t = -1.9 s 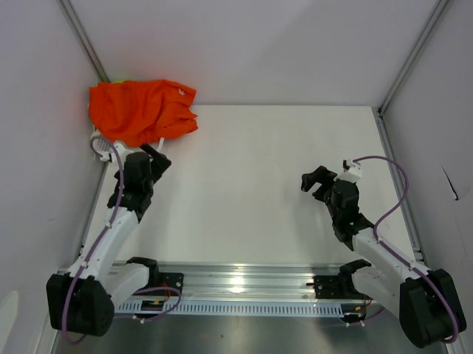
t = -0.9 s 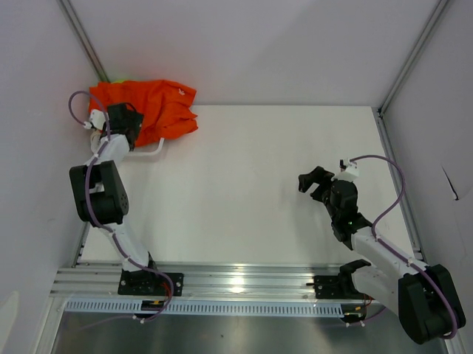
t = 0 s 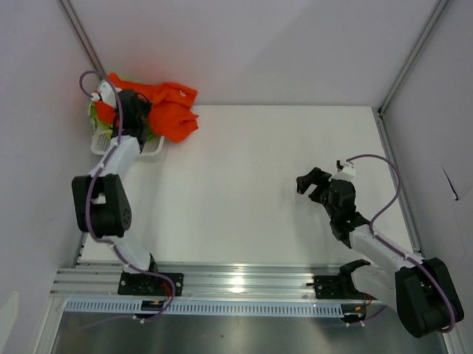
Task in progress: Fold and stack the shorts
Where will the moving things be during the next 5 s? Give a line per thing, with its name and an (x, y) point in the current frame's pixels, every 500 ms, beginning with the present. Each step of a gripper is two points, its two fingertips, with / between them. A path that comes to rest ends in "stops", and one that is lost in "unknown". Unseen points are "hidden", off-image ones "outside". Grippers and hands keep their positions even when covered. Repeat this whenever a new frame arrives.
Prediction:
orange shorts: (152, 107) (216, 146) (229, 183) (226, 190) (226, 185) (227, 184) (231, 185) (235, 185) stops
robot's left gripper: (144, 100)/(144, 100) (180, 80)/(180, 80) (218, 127)/(218, 127) (230, 148)/(252, 146) (185, 174)/(209, 168) (175, 207)/(199, 200) (179, 211)/(202, 205) (184, 217)/(206, 211) (191, 219)/(203, 215) (199, 218)/(199, 218) (199, 219)/(199, 219)
robot's right gripper: (298, 178)/(318, 185) (299, 177)/(319, 183) (307, 172)/(327, 180) (293, 180)/(314, 182) (248, 195)/(267, 189) (243, 211)/(245, 210) (285, 185)/(285, 185) (299, 196)/(304, 197) (257, 213)/(267, 212) (249, 215)/(261, 219) (249, 210)/(258, 217)

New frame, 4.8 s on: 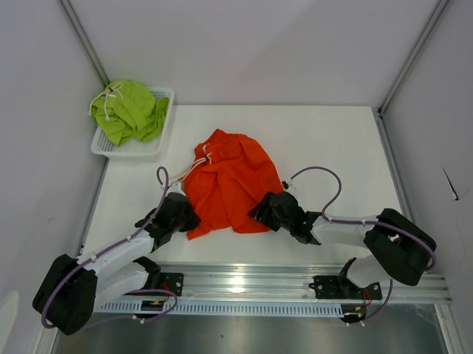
robot's left gripper: (199, 219)/(199, 219) (200, 219)/(200, 219) (198, 221)/(198, 221) (199, 222)/(199, 222) (197, 223)/(199, 223) (202, 212)/(225, 212) (228, 207)/(250, 211) (234, 191)/(254, 206) (218, 176)/(242, 190) (178, 170)/(202, 166) (197, 160)/(218, 155)
robot's right gripper: (249, 212)/(259, 218) (252, 209)/(260, 215) (258, 207)/(265, 213) (263, 204)/(263, 204) (291, 193)/(291, 193) (277, 202)/(277, 202) (265, 204)/(265, 204) (276, 200)/(276, 200) (299, 181)/(299, 181) (309, 206)/(309, 206) (302, 233)/(302, 233)

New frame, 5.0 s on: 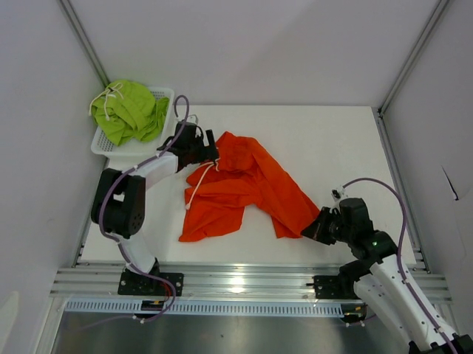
orange shorts: (243, 189) (243, 189) (243, 189) (243, 188) (243, 186) (236, 165) (246, 164) (247, 178) (253, 189) (256, 195) (256, 195)
robot's left gripper: (197, 159)/(218, 154) (216, 153)/(232, 149) (210, 159)/(227, 155) (218, 167)/(231, 162) (227, 153)/(227, 153) (194, 109)/(195, 109) (176, 136)/(176, 136) (196, 148)/(197, 148) (186, 158)/(204, 147) (181, 204)/(199, 194) (178, 205)/(193, 193)
robot's right gripper: (301, 233)/(301, 233) (298, 231)/(298, 231) (296, 228)/(296, 228) (295, 224)/(295, 224) (299, 214)/(299, 214) (320, 174)/(320, 174) (363, 145)/(363, 145) (343, 136)/(343, 136) (306, 157)/(325, 167) (286, 225)/(307, 229) (288, 242)/(304, 248)

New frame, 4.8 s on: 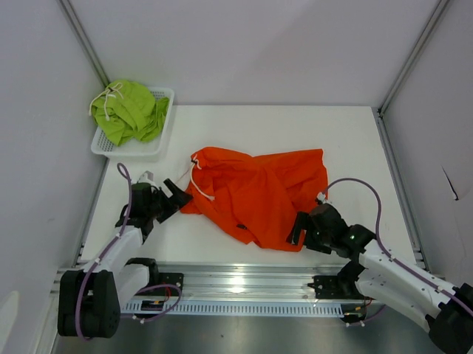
orange shorts: (256, 195) (256, 195) (258, 189) (257, 186) (256, 184) (252, 183) (248, 183) (246, 184) (247, 186) stops
robot's left gripper: (175, 209)/(191, 197) (180, 199)/(194, 189) (183, 198)/(196, 189) (186, 196)/(198, 188) (189, 189)/(189, 189) (180, 183)/(180, 183) (174, 189)/(174, 189) (172, 189)/(172, 189) (169, 193)/(176, 184) (172, 194)/(180, 184) (176, 195)/(184, 186)
robot's right gripper: (288, 239)/(309, 245) (289, 239)/(289, 239) (311, 205)/(311, 205) (302, 195)/(302, 195) (305, 181)/(305, 181) (309, 176)/(309, 176) (295, 187)/(298, 190) (287, 199)/(291, 202) (286, 209)/(291, 212) (285, 221)/(290, 223) (282, 233)/(288, 234)

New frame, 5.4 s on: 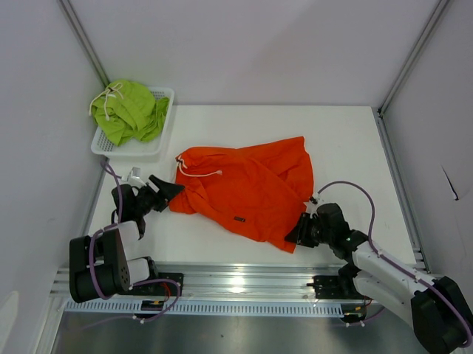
orange shorts: (247, 189) (250, 186) (253, 183) (256, 181) (256, 186) (255, 190) (254, 190) (251, 187) (244, 185) (246, 173) (245, 183)
robot's left gripper: (176, 195)/(184, 186) (177, 195)/(183, 187) (182, 183)/(182, 183) (181, 183)/(181, 183) (187, 188)/(187, 186) (193, 203)/(194, 190) (196, 200)/(196, 200) (188, 178)/(188, 178) (173, 159)/(173, 159) (162, 128)/(162, 128) (139, 128)/(139, 128)
robot's right gripper: (285, 238)/(289, 239) (292, 235)/(292, 235) (300, 216)/(300, 216) (332, 195)/(332, 195) (332, 195)/(332, 195) (322, 205)/(322, 205) (320, 207)/(320, 207) (320, 207)/(320, 207) (339, 173)/(339, 173) (358, 135)/(358, 135) (383, 127)/(383, 127)

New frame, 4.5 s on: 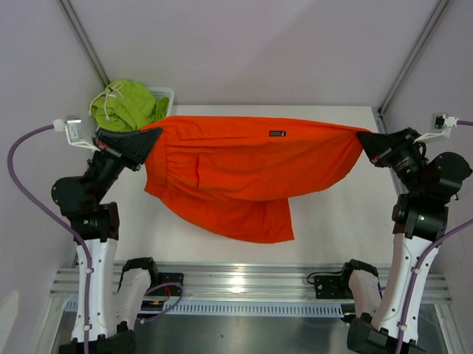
orange shorts: (246, 171) (245, 185) (254, 207) (242, 210) (233, 195) (236, 181) (239, 172) (241, 170) (241, 170) (241, 170) (248, 172)
robot's left gripper: (160, 126)/(160, 126) (141, 128)/(141, 128) (105, 164)/(105, 164) (95, 143)/(95, 143) (168, 145)/(168, 145) (181, 125)/(181, 125) (182, 92)/(193, 83) (164, 102)/(179, 92) (161, 160)/(178, 148) (158, 170)/(176, 159) (161, 180)/(179, 169)
robot's right gripper: (360, 131)/(360, 131) (385, 126)/(385, 126) (419, 159)/(419, 159) (416, 119)/(416, 119) (331, 138)/(331, 138) (321, 137)/(321, 137) (321, 104)/(329, 116) (318, 124)/(331, 137) (290, 185)/(299, 189) (289, 198)/(289, 198) (309, 198)/(313, 200)

